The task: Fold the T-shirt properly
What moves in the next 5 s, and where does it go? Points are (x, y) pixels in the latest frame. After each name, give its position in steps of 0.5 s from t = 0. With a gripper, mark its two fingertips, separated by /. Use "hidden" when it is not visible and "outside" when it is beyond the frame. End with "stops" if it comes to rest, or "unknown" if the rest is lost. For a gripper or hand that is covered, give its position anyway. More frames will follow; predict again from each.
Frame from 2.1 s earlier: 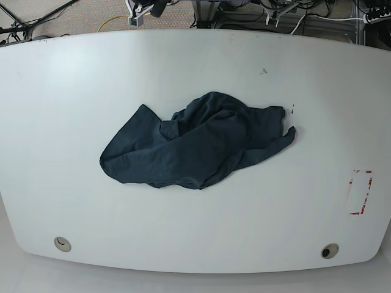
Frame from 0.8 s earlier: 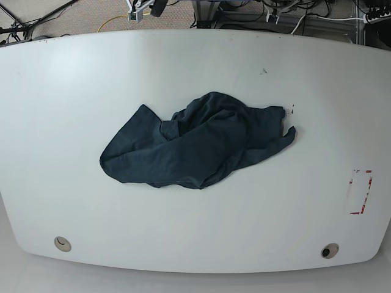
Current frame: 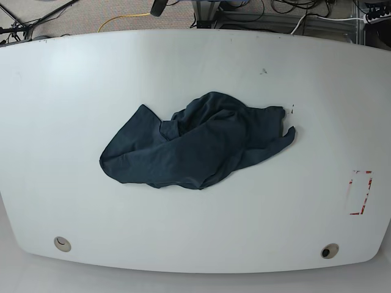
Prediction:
robot's left gripper: outside outside (326, 11)/(302, 4) (341, 44)/(314, 37) (343, 81)/(314, 75) (340, 99)/(301, 92) (320, 101)/(282, 92) stops
robot's right gripper: outside outside outside (139, 12)/(134, 12) (136, 49)/(131, 49) (143, 85)/(123, 88) (153, 115)/(133, 122) (183, 111)/(165, 123) (163, 118)/(145, 128) (163, 115)/(145, 124) (155, 123)/(138, 130)

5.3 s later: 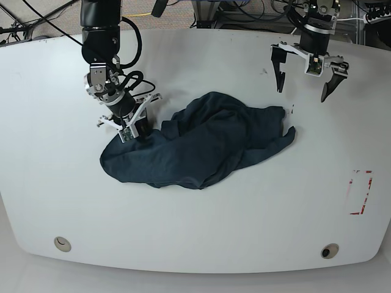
dark blue T-shirt: (196, 145) (195, 142) (201, 143) (201, 146) (201, 148) (201, 150) (200, 151) (193, 164) (183, 189) (179, 211) (178, 220)
robot's left gripper: (321, 102)/(283, 93) (321, 102)/(283, 93) (316, 99)/(279, 91) (301, 114)/(265, 105) (294, 122)/(259, 116) (288, 135)/(254, 132) (268, 136)/(266, 135) (270, 166)/(268, 165) (271, 212)/(269, 211) (285, 247)/(282, 247) (276, 223)/(274, 223)
robot's right gripper: (151, 127)/(141, 131) (142, 122)/(141, 122) (133, 157)/(131, 158) (129, 193)/(127, 194) (131, 197)/(130, 198) (130, 196)/(129, 197) (112, 196)/(111, 197) (96, 229)/(95, 230) (82, 283)/(81, 283) outside outside

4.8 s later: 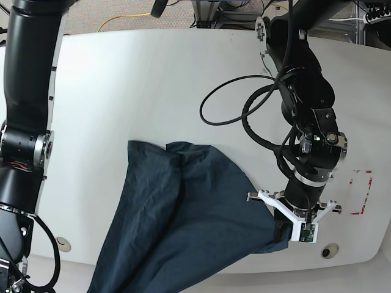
dark blue T-shirt: (178, 223) (178, 215) (188, 206) (209, 235) (219, 243) (237, 248) (229, 248) (210, 210) (206, 172) (219, 148) (223, 128)
robot's left gripper: (282, 246)/(280, 245) (283, 191)/(281, 191) (296, 225)/(293, 225) (326, 291)/(324, 291) (345, 288)/(342, 288) outside outside (325, 236)/(323, 236) (322, 165)/(320, 165) (323, 108)/(321, 108) (320, 83)/(318, 83)
robot's right gripper: outside outside outside outside outside outside outside (56, 253)/(55, 253) (69, 188)/(67, 188) (75, 133)/(74, 133) (76, 103)/(75, 104)

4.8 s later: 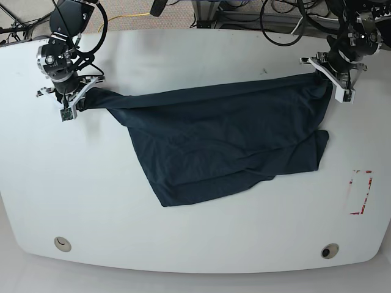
dark blue T-shirt: (223, 134) (224, 124) (227, 121) (227, 120) (227, 120) (228, 120) (229, 119) stops
robot's left gripper: (321, 88)/(320, 88) (324, 83)/(321, 83) (333, 92)/(316, 91) (349, 107)/(331, 107) (352, 110)/(335, 110) (352, 111)/(334, 110) (352, 111)/(334, 111) (353, 116)/(335, 116) (352, 115)/(334, 115) (352, 114)/(334, 114) (348, 115)/(330, 114)
robot's right gripper: (80, 111)/(78, 111) (83, 94)/(79, 95) (107, 101)/(80, 107) (163, 112)/(136, 126) (181, 122)/(165, 135) (183, 130)/(167, 142) (186, 128)/(170, 139) (194, 121)/(179, 134) (199, 124)/(184, 137) (204, 119)/(189, 132) (203, 121)/(188, 134)

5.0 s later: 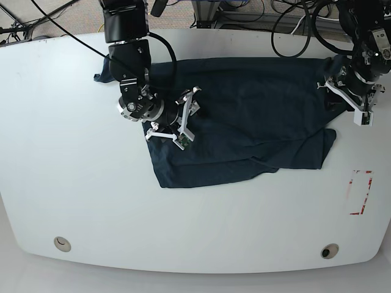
robot's left gripper: (348, 115)/(330, 114) (348, 115)/(330, 114) (349, 119)/(331, 119) (349, 119)/(330, 119) (349, 119)/(331, 119) (349, 119)/(330, 118) (349, 119)/(331, 119) (349, 119)/(331, 119) (349, 119)/(331, 119) (349, 119)/(331, 119) (351, 127)/(332, 127)
robot's right gripper: (203, 121)/(188, 134) (190, 122)/(174, 134) (196, 116)/(181, 128) (184, 121)/(169, 131) (193, 113)/(179, 124) (193, 114)/(178, 124) (202, 110)/(189, 121) (203, 105)/(189, 116) (203, 105)/(191, 115) (200, 104)/(189, 113) (195, 109)/(194, 109)

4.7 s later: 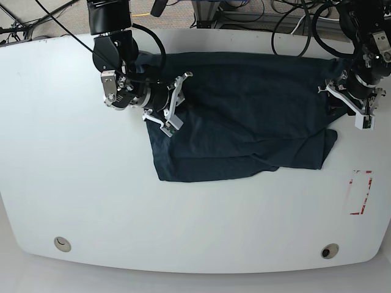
dark blue T-shirt: (233, 113) (233, 113) (233, 113) (233, 113) (233, 113) (231, 114) (232, 117) (235, 135) (234, 184) (237, 231) (241, 230)
robot's left gripper: (349, 119)/(331, 119) (355, 140)/(336, 141) (370, 152)/(343, 161) (359, 140)/(334, 150) (342, 146)/(321, 152) (328, 149)/(325, 149) (343, 152)/(343, 152) (360, 180)/(359, 180) outside outside outside
robot's right gripper: (197, 106)/(192, 111) (196, 113)/(195, 114) (196, 112)/(195, 112) (196, 111)/(195, 112) (195, 111)/(195, 112) (182, 118)/(181, 118) (164, 127)/(163, 128) (152, 164)/(150, 165) (126, 222)/(125, 223) (91, 283)/(90, 284) (70, 291)/(69, 291)

